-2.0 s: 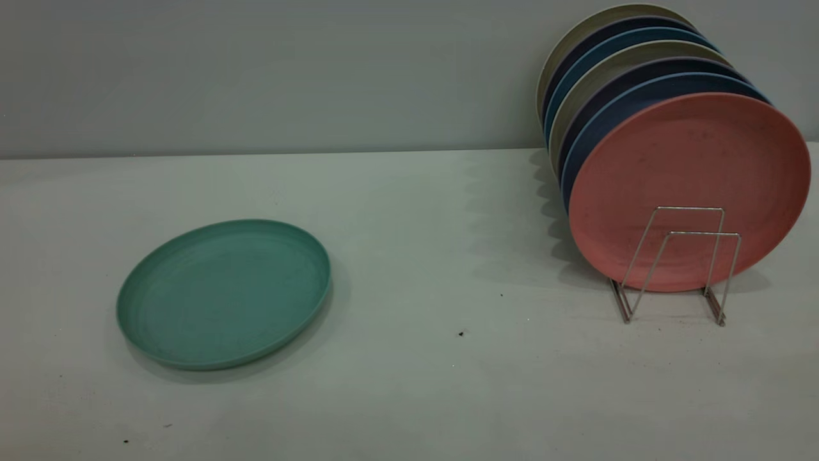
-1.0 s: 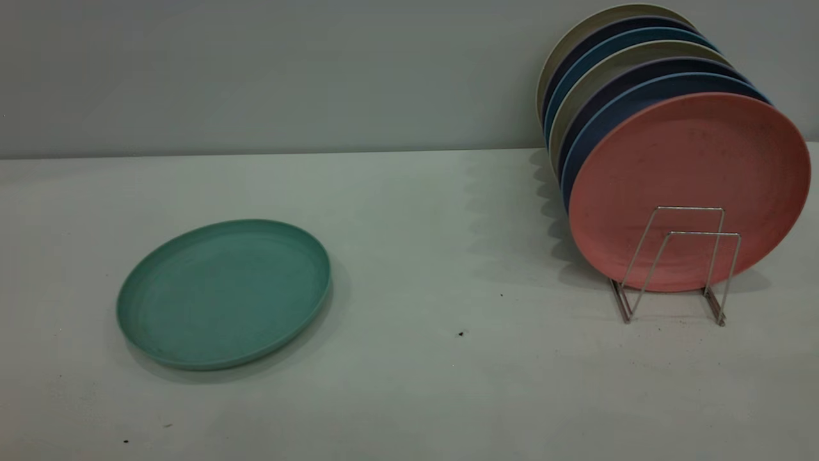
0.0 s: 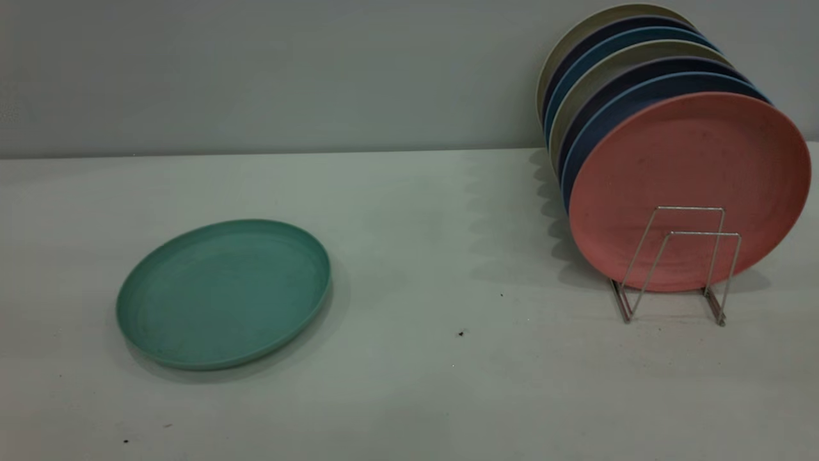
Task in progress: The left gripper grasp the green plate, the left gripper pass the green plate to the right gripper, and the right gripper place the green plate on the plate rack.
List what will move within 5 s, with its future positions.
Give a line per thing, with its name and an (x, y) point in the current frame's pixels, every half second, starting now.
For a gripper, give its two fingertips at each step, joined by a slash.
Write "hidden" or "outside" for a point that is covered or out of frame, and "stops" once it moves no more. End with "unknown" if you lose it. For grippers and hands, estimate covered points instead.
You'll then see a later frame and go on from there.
green plate: (224, 295) (224, 295) (224, 295) (224, 295) (224, 295) (225, 261) (226, 217) (290, 208) (372, 211) (452, 215) (490, 195)
robot's left gripper: outside (84, 146)/(135, 141) (56, 220)/(95, 198) (88, 323)/(124, 297) (123, 326)/(151, 299) (136, 320)/(138, 319) (126, 228)/(127, 227) (183, 162)/(185, 161) (281, 177)/(282, 177) (341, 193)/(343, 193) (369, 177)/(370, 176)
robot's right gripper: outside outside outside outside outside outside outside (710, 116)/(748, 137) (591, 227)/(620, 244) (572, 189)/(601, 205) (589, 197)/(599, 202)

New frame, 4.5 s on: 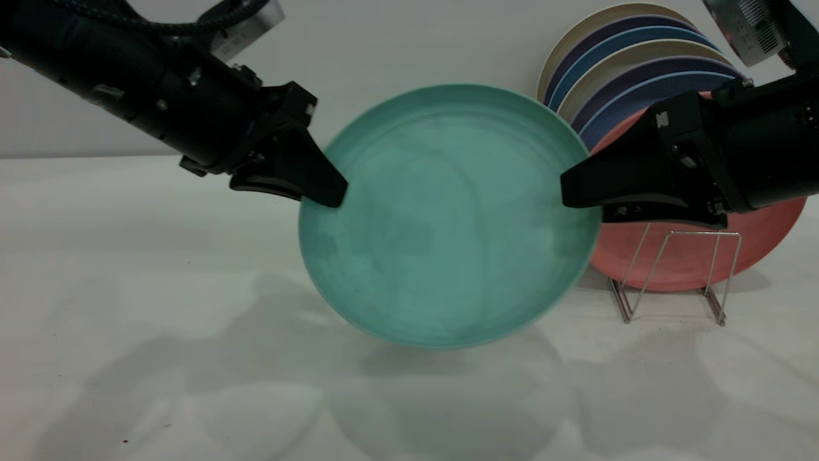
green plate: (450, 216) (489, 195) (505, 199) (597, 142) (688, 86) (714, 104) (714, 142) (700, 219) (702, 222) (699, 217) (699, 215)
robot's left gripper: (339, 193)/(341, 193) (368, 178)/(370, 177) (356, 181)/(383, 157) (127, 227)/(158, 201) (39, 229)/(79, 224) (38, 230)/(79, 224) (39, 229)/(79, 223) (40, 228)/(80, 222) (38, 224)/(78, 220) outside outside
robot's right gripper: (571, 189)/(599, 205) (589, 196)/(600, 203) (601, 203)/(605, 204) (711, 169)/(714, 167) outside (787, 7)/(788, 2) (773, 65)/(774, 59) (758, 119)/(758, 85) outside outside outside

